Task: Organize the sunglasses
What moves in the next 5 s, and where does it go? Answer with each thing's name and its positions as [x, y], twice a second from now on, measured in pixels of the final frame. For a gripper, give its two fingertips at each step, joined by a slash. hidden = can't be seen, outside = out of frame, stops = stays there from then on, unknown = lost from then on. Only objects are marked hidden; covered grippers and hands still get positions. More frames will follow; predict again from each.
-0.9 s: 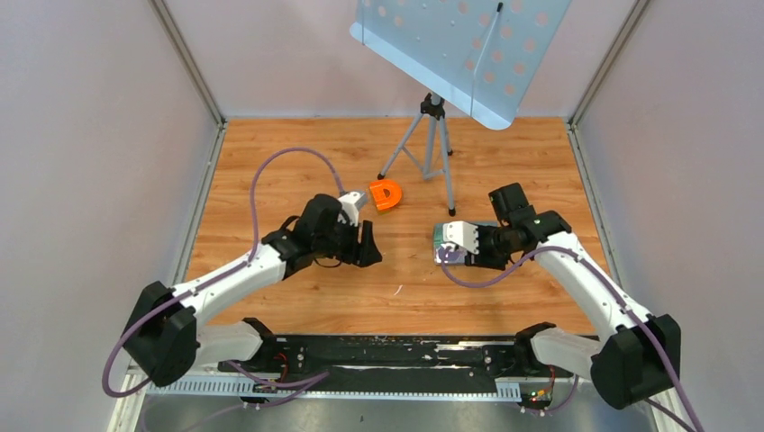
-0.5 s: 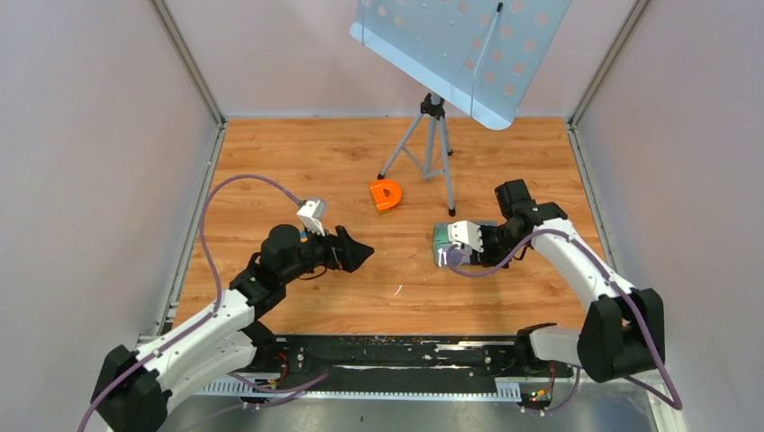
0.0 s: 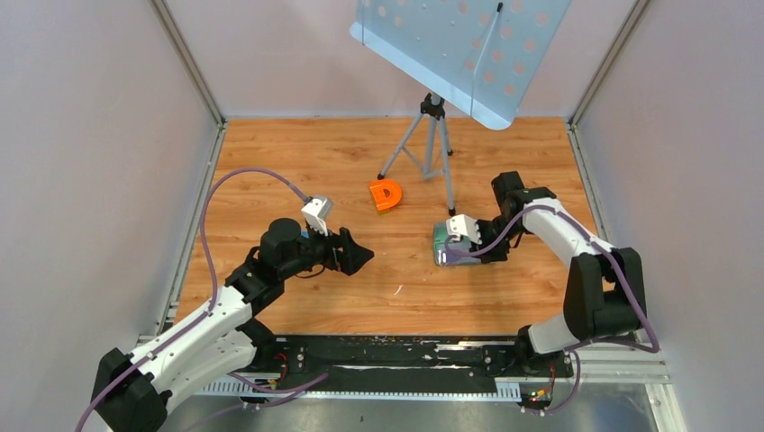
robot's left gripper: [348, 240]/[373, 251] [350, 242]/[373, 253] [352, 244]/[375, 255] [353, 244]/[376, 254] [353, 244]/[376, 254] [344, 247]/[370, 254] [344, 249]/[371, 256] [346, 249]/[373, 257] [350, 249]/[377, 257] [348, 253]/[380, 256] [394, 264]/[405, 263]
robot's right gripper: [483, 261]/[479, 246] [480, 258]/[477, 243] [479, 256]/[476, 242] [480, 256]/[477, 241] [480, 259]/[477, 244] [481, 260]/[478, 243] [482, 262]/[480, 244] [482, 258]/[481, 242] [486, 256]/[486, 239] [486, 241]/[487, 226] [477, 221]/[479, 208]

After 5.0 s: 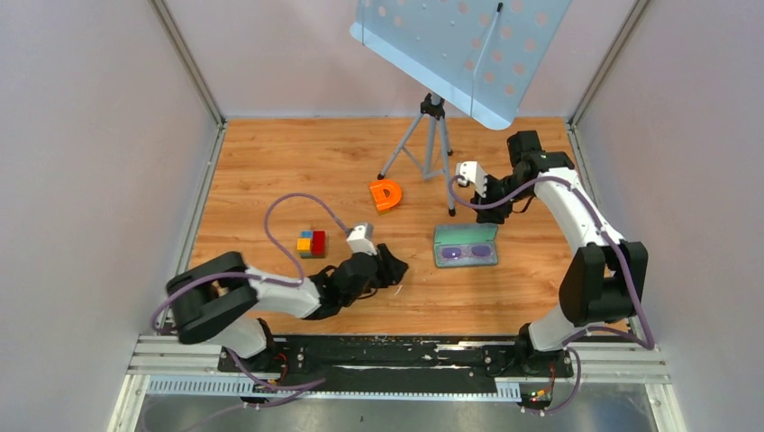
robot's left gripper: [396, 264]/[407, 263] [468, 277]/[468, 277] [463, 280]/[464, 278] [460, 272]/[461, 271] [459, 272]/[460, 271] [458, 272]/[459, 271] [458, 271]/[459, 270] [436, 264]/[442, 259] [362, 240]/[389, 247] [313, 226]/[347, 239] [307, 221]/[342, 233]
robot's right gripper: [477, 221]/[479, 208] [473, 206]/[475, 198] [472, 209]/[474, 203] [474, 233]/[475, 226] [473, 240]/[473, 232] [471, 243]/[472, 235] [470, 263]/[471, 256] [487, 252]/[490, 242] [500, 254]/[526, 233] [508, 230]/[542, 222] [513, 223]/[547, 218]

